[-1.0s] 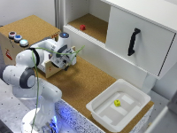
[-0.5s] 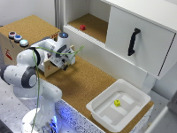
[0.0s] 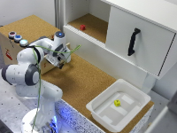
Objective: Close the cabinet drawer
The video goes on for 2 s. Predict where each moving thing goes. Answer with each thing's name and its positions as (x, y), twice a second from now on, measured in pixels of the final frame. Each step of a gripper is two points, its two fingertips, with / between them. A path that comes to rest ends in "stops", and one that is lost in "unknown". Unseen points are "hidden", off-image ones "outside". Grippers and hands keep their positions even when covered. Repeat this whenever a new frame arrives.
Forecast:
wooden drawer: (46, 52) (42, 49) (38, 46) stops
gripper: (62, 59)/(60, 57) (56, 55)/(54, 53) (51, 51)/(48, 50) (52, 50)/(48, 47) (56, 50)/(49, 44)

